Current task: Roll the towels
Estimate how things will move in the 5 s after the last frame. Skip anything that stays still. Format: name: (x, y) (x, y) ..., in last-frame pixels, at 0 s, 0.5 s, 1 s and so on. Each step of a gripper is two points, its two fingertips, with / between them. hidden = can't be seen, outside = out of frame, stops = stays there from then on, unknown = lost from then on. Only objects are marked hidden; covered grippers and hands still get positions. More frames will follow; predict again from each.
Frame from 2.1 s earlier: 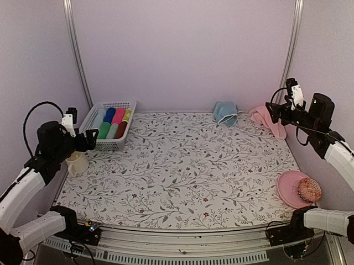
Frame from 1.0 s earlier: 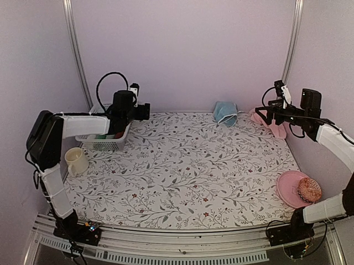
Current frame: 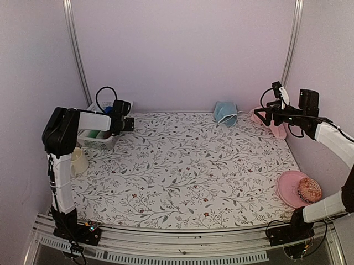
pink towel: (269, 120) (269, 120) (269, 120) (269, 120) (269, 120) (269, 120) (264, 115) (215, 116) (201, 151) (199, 156) (199, 156)
robot's left gripper: (111, 123)/(128, 124) (107, 120)/(125, 120) (117, 113)/(137, 113) (111, 136)/(131, 134) (115, 139)/(135, 138) (111, 135)/(131, 133) (109, 134)/(129, 133) (111, 135)/(130, 136) (115, 135)/(133, 137) (134, 138)/(153, 143) (126, 141)/(145, 143)
robot's right gripper: (254, 112)/(266, 105) (252, 106)/(267, 103) (256, 112)/(271, 110) (264, 117)/(279, 114) (267, 125)/(278, 123) (272, 125)/(273, 124) (265, 106)/(265, 106) (223, 66)/(223, 66) (214, 134)/(219, 131) (221, 137)/(230, 127) (183, 149)/(189, 132)

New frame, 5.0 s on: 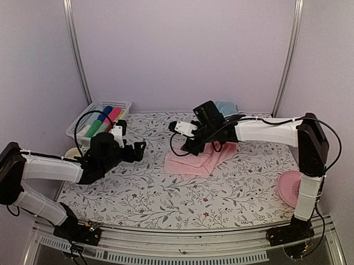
pink towel: (199, 156) (199, 156) (199, 156) (199, 156) (200, 156) (206, 150) (222, 145) (230, 148) (230, 149) (230, 149) (225, 151)
robot's left gripper: (126, 141)/(145, 143) (115, 140)/(134, 139) (114, 140)/(133, 139) (115, 142)/(134, 140) (118, 145)/(136, 143) (129, 145)/(146, 147) (153, 143)/(166, 154) (163, 159)/(168, 171) (164, 167)/(167, 178) (165, 171)/(165, 171) (154, 141)/(154, 141)
robot's right gripper: (183, 149)/(189, 132) (172, 160)/(175, 145) (173, 164)/(175, 149) (174, 154)/(175, 150) (178, 144)/(178, 144) (216, 112)/(217, 112) (253, 102)/(253, 101) (268, 109)/(268, 109) (269, 115)/(270, 115) (268, 115)/(268, 115) (258, 108)/(258, 107)

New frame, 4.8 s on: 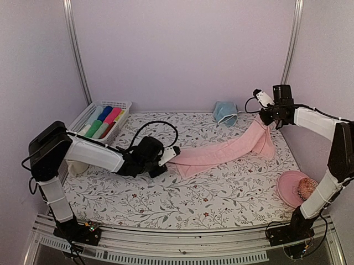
pink towel: (230, 149) (219, 154) (207, 159) (197, 164) (197, 164) (197, 164) (197, 164) (197, 164) (197, 164) (197, 162) (200, 144)
robot's left gripper: (162, 161)/(162, 161) (134, 131)/(134, 132) (133, 154)/(133, 154) (141, 160)/(141, 161) (143, 162)/(143, 162) (144, 164)/(144, 164) (144, 165)/(144, 165) (144, 166)/(145, 167) (145, 167)/(145, 167) (146, 166)/(146, 166) (137, 132)/(137, 132)
robot's right gripper: (263, 112)/(263, 112) (250, 115)/(251, 115) (233, 151)/(233, 149) (237, 165)/(237, 162) (239, 159)/(241, 152) (234, 159)/(235, 151) (235, 155)/(237, 148) (237, 158)/(239, 152) (237, 154)/(238, 152) (237, 150)/(237, 149) (256, 101)/(257, 100)

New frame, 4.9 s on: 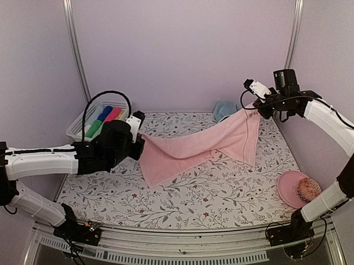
pink towel: (201, 146) (192, 130) (199, 164) (199, 161) (199, 157) (199, 154) (199, 157) (199, 160) stops
robot's left gripper: (139, 136)/(140, 136) (100, 105)/(100, 105) (131, 128)/(131, 128) (141, 132)/(141, 132) (142, 125)/(142, 125) (143, 133)/(143, 134) (138, 135)/(138, 135) (138, 147)/(138, 147) (134, 150)/(134, 150) (133, 159)/(133, 159) (136, 164)/(136, 164)
robot's right gripper: (254, 105)/(254, 105) (276, 90)/(276, 89) (255, 116)/(255, 116) (250, 122)/(251, 122) (253, 121)/(253, 121) (252, 125)/(252, 124) (257, 135)/(257, 134) (258, 144)/(258, 143) (261, 150)/(261, 150) (261, 158)/(261, 158) (261, 160)/(261, 159)

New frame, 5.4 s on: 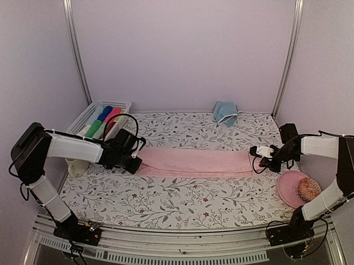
robot's left gripper: (136, 164)/(136, 164) (136, 162)/(136, 162) (136, 160)/(136, 160) (136, 165)/(137, 165) (136, 165)/(136, 165) (137, 170)/(137, 170) (137, 174)/(137, 175) (135, 173)/(139, 176) (128, 163)/(146, 174) (132, 156)/(148, 165) (135, 153)/(148, 160)
robot's right gripper: (260, 165)/(261, 164) (261, 162)/(261, 162) (262, 160)/(262, 160) (262, 161)/(262, 160) (263, 161)/(263, 161) (263, 165)/(263, 162) (263, 164)/(263, 164) (263, 166)/(263, 162) (266, 174)/(267, 160) (258, 150)/(263, 144) (259, 153)/(265, 150)

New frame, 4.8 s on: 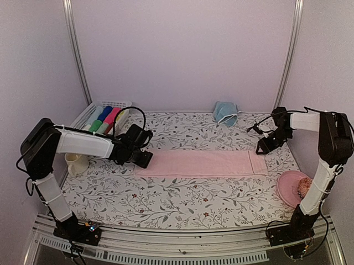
robot's left gripper: (136, 153)/(149, 159) (132, 156)/(144, 163) (131, 157)/(143, 164) (129, 156)/(144, 165) (134, 145)/(152, 155) (166, 143)/(167, 144) (163, 151)/(163, 151) (156, 151)/(159, 153) (144, 152)/(149, 154) (135, 151)/(143, 155) (131, 149)/(141, 154)
robot's right gripper: (257, 153)/(264, 150) (259, 153)/(264, 152) (261, 152)/(262, 152) (262, 150)/(266, 149) (244, 131)/(250, 127) (214, 144)/(215, 143) (220, 150)/(220, 150) (225, 153)/(226, 153) (232, 151)/(232, 150) (236, 149)/(237, 149) (237, 149)/(238, 149)

